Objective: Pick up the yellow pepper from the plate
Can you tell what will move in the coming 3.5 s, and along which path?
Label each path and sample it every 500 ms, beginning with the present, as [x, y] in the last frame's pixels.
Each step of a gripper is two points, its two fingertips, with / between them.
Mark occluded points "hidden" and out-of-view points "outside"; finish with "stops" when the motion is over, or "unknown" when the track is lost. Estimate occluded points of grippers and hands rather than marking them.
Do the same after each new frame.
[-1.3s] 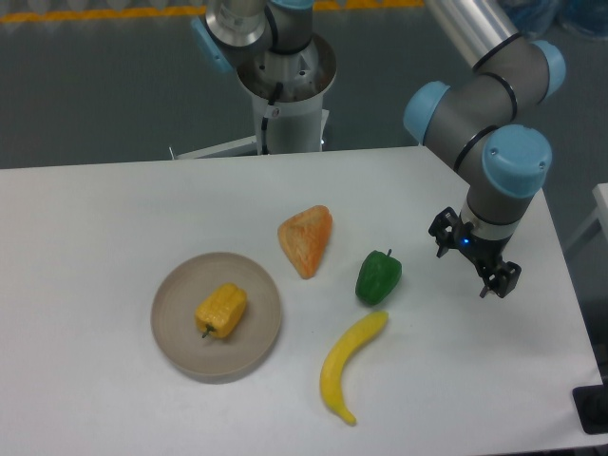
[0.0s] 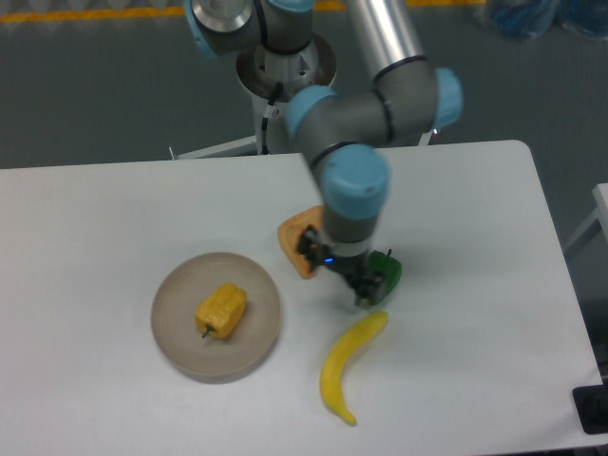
yellow bell pepper: [221, 310] [221, 310] [221, 310] [220, 313] [244, 309] [334, 286] [406, 272] [447, 266]
gripper: [354, 297]/[311, 268] [279, 312]/[233, 288] [243, 316]/[199, 291] [235, 324]/[207, 309] [240, 309]/[237, 308] [334, 294]/[330, 292] [435, 254]/[432, 252] [450, 276]/[448, 275]

